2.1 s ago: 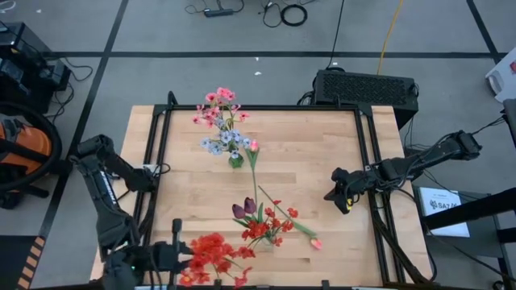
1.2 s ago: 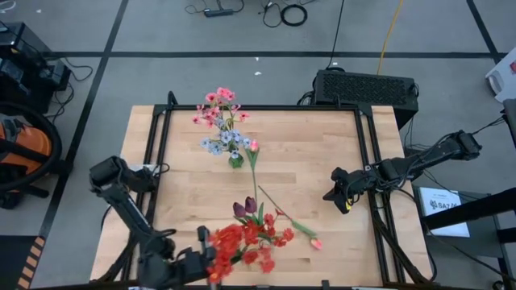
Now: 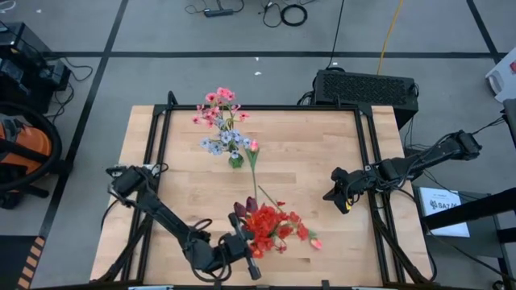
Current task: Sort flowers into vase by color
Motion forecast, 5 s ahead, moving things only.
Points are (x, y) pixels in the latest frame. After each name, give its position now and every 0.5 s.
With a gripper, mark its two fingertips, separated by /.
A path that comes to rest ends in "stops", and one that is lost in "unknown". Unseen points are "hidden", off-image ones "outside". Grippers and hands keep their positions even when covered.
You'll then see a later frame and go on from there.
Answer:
red flower bunch: (272, 227) (272, 234) (271, 235) (270, 235) (268, 236) (265, 238) (262, 240) (259, 240) stops
robot's left gripper: (274, 231)/(274, 232) (276, 236)/(276, 237) (274, 239)/(274, 239) (274, 238)/(276, 241) (271, 234)/(275, 244) (263, 242)/(265, 253) (253, 241)/(255, 253) (234, 237)/(233, 248) (231, 231)/(230, 242) (212, 202)/(213, 212) (211, 190)/(212, 199)
robot's right gripper: (323, 198)/(323, 198) (323, 198)/(323, 198) (323, 198)/(323, 198) (323, 198)/(323, 198) (323, 198)/(323, 198) (323, 198)/(323, 198) (323, 198)/(323, 198) (322, 196)/(322, 196) (322, 196)/(322, 196) (315, 189)/(315, 189) (304, 180)/(304, 180)

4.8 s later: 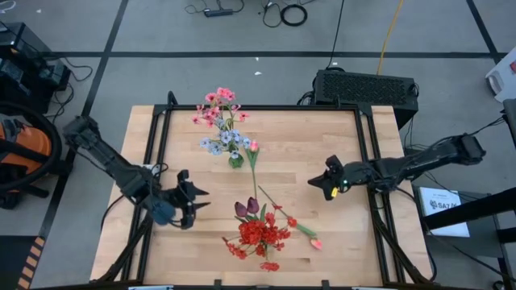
pink tulip: (253, 165) (253, 165) (253, 165) (253, 165) (253, 165) (253, 165) (257, 169) (271, 172) (296, 174) (315, 176) (321, 178)
robot's left gripper: (210, 193)/(211, 202) (210, 183)/(211, 191) (210, 182)/(211, 190) (210, 176)/(211, 183) (211, 176)/(212, 183) (211, 176)/(212, 183) (211, 177)/(212, 185) (212, 177)/(212, 185) (215, 179)/(214, 187) (217, 177)/(217, 185) (218, 177)/(217, 184)
robot's right gripper: (308, 182)/(308, 182) (289, 168)/(289, 168) (271, 158)/(271, 158) (253, 159)/(258, 157) (254, 161)/(261, 157) (252, 163)/(259, 159) (259, 166)/(266, 162) (268, 168)/(268, 168) (294, 169)/(294, 169) (312, 175)/(312, 175) (319, 176)/(319, 176)

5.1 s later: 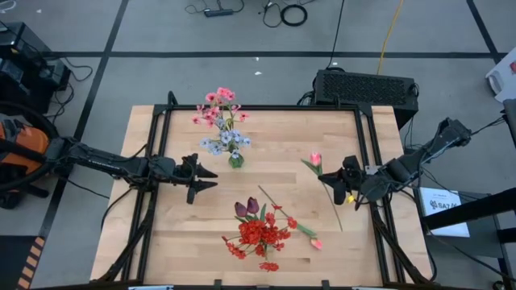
pink tulip: (322, 179) (322, 180) (313, 184) (299, 176) (282, 151) (272, 131) (253, 125) (244, 127) (241, 131) (235, 135) (233, 137)
robot's right gripper: (319, 177)/(319, 177) (320, 177)/(320, 177) (318, 188)/(318, 188) (298, 177)/(298, 177) (277, 151)/(277, 151) (270, 129)/(270, 129) (248, 124)/(248, 124) (241, 123)/(241, 123) (237, 129)/(237, 129) (232, 135)/(232, 135) (230, 139)/(230, 139)

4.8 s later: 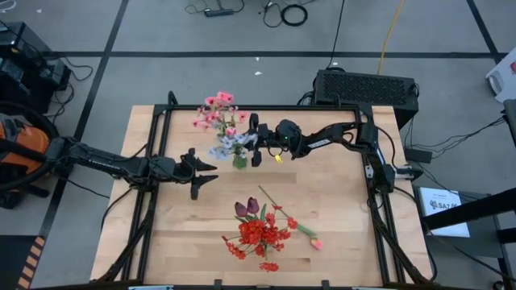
pink tulip: (233, 137) (233, 136) (246, 135) (246, 135) (251, 133) (255, 128) (256, 130) (258, 128) stops
green glass vase: (239, 160) (239, 160) (239, 160) (239, 160) (243, 154) (247, 149) stops
blue flower bunch: (231, 146) (232, 146) (232, 146) (234, 146) (235, 137) (235, 130) stops
pink blossom sprig: (218, 114) (218, 114) (222, 114) (223, 114) (232, 106) (241, 98) stops
robot's left gripper: (217, 169)/(218, 176) (217, 169)/(218, 176) (217, 169)/(218, 176) (217, 169)/(218, 176) (217, 169)/(218, 176) (217, 168)/(218, 176) (217, 168)/(218, 176) (217, 168)/(218, 176) (218, 168)/(219, 176) (225, 171)/(226, 179) (253, 185)/(252, 193)
robot's right gripper: (230, 139)/(230, 139) (230, 140)/(230, 138) (231, 140)/(231, 135) (238, 139)/(238, 134) (251, 130)/(252, 125) (247, 129)/(248, 124) (249, 135)/(251, 126) (263, 138)/(266, 126) (288, 151)/(294, 141) (308, 162)/(315, 155) (308, 163)/(313, 154)

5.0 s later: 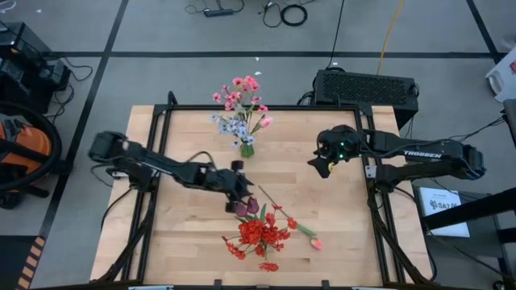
pink tulip: (297, 224) (298, 213) (298, 203) (296, 196) (273, 200) (252, 202) stops
robot's left gripper: (253, 185)/(252, 193) (266, 191)/(263, 199) (263, 191)/(261, 197) (255, 197)/(255, 197) (217, 198)/(217, 198) (209, 199)/(209, 201) (219, 199)/(219, 203) (242, 198)/(241, 202) (245, 199)/(244, 204) stops
robot's right gripper: (308, 163)/(313, 154) (307, 171)/(312, 162) (307, 177)/(311, 167) (307, 177)/(311, 166) (307, 176)/(311, 166) (305, 175)/(308, 164) stops

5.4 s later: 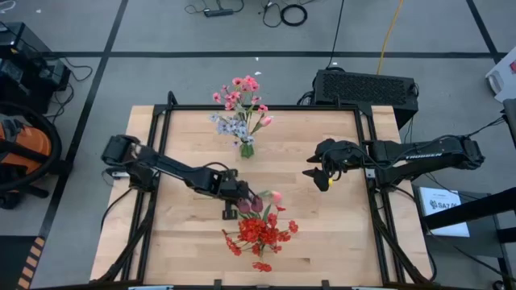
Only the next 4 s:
pink tulip: (251, 198) (245, 167) (231, 151) (221, 140) (237, 134) (264, 130) (286, 132) (284, 126) (283, 125)
robot's left gripper: (240, 197)/(240, 198) (236, 171)/(236, 171) (229, 153)/(229, 153) (225, 144)/(225, 144) (240, 143)/(240, 143) (268, 135)/(268, 135) (285, 135)/(285, 135) (277, 127)/(277, 127) (278, 131)/(278, 131)
robot's right gripper: (303, 173)/(307, 162) (303, 173)/(307, 162) (302, 169)/(307, 158) (302, 168)/(307, 157) (301, 161)/(306, 151) (300, 161)/(306, 151) (300, 161)/(307, 152) (300, 161)/(307, 152) (294, 153)/(299, 141)

